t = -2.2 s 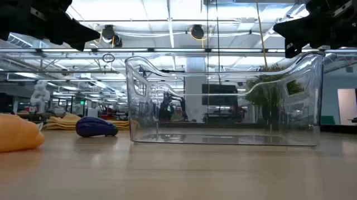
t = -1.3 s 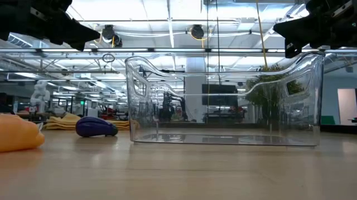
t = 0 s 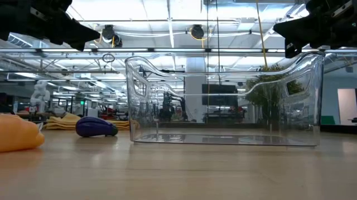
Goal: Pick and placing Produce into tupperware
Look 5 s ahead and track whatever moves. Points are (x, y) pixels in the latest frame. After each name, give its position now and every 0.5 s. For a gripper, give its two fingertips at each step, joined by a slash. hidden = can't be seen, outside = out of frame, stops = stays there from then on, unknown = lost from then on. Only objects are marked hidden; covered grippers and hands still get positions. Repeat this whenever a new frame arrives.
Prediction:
robot's left gripper: (100, 35)/(98, 34) (100, 35)/(98, 34) (100, 35)/(98, 34) (100, 35)/(98, 34) (102, 24)/(101, 23) (102, 24)/(101, 22) (102, 26)/(101, 25) (102, 25)/(101, 24) (99, 20)/(98, 18) outside outside

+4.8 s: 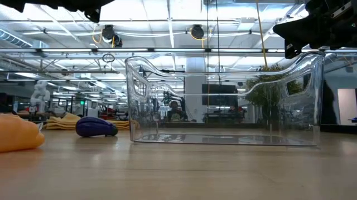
robot's left gripper: outside outside outside (148, 1)/outside (135, 16)/(135, 15) (119, 39)/(119, 38) (109, 54)/(109, 53) (112, 50)/(112, 49) (112, 50)/(111, 49) (112, 47)/(111, 46) (114, 44)/(112, 40)

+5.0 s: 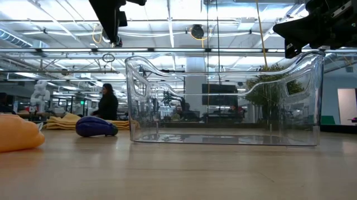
robot's left gripper: (114, 43)/(112, 40) (115, 47)/(109, 36) (102, 73)/(95, 63) (103, 90)/(98, 82) (99, 102)/(100, 98) (99, 107)/(102, 101) (104, 106)/(107, 99) (101, 117)/(104, 113) (100, 129)/(101, 126) (100, 139)/(99, 139) (95, 136)/(95, 135)

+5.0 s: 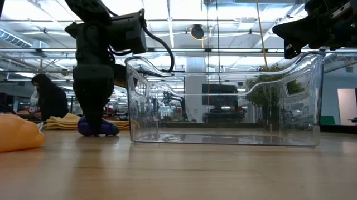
purple toy eggplant: (97, 127) (93, 126) (100, 109) (106, 91) (101, 76) (99, 44) (98, 12) (108, 18) (119, 25) (130, 30) (143, 32)
robot's left gripper: (95, 136)/(95, 135) (94, 136)/(94, 136) (99, 115)/(97, 115) (109, 100)/(108, 99) (103, 80)/(102, 77) (97, 45)/(96, 39) (98, 21)/(97, 14) (102, 29)/(101, 24) (115, 39)/(113, 33) (132, 37)/(131, 31) (146, 42)/(144, 37)

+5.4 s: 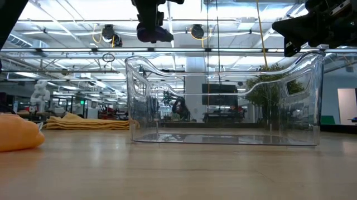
purple toy eggplant: (154, 33) (163, 36) (172, 39) (181, 42) (187, 46) (194, 51) (194, 55) (199, 54) (208, 69) (210, 77) (205, 96)
robot's left gripper: (153, 43)/(152, 36) (164, 40)/(163, 33) (179, 46)/(178, 39) (181, 49)/(179, 43) (185, 49)/(183, 43) (195, 58)/(192, 53) (194, 63)/(188, 59) (195, 62)/(189, 58) (210, 77)/(205, 73) (209, 85)/(206, 82) (204, 102)/(202, 101)

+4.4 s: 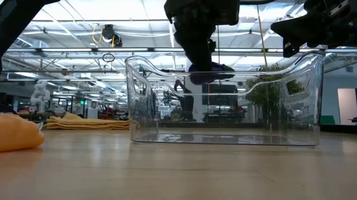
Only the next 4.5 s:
purple toy eggplant: (211, 73) (204, 96) (206, 95) (209, 100) (211, 106) (214, 113) (209, 121) stops
robot's left gripper: (211, 81)/(209, 77) (203, 102)/(201, 101) (206, 101)/(205, 100) (211, 99)/(211, 98) (211, 112)/(211, 112) (211, 119)/(211, 120) (206, 131)/(206, 133) stops

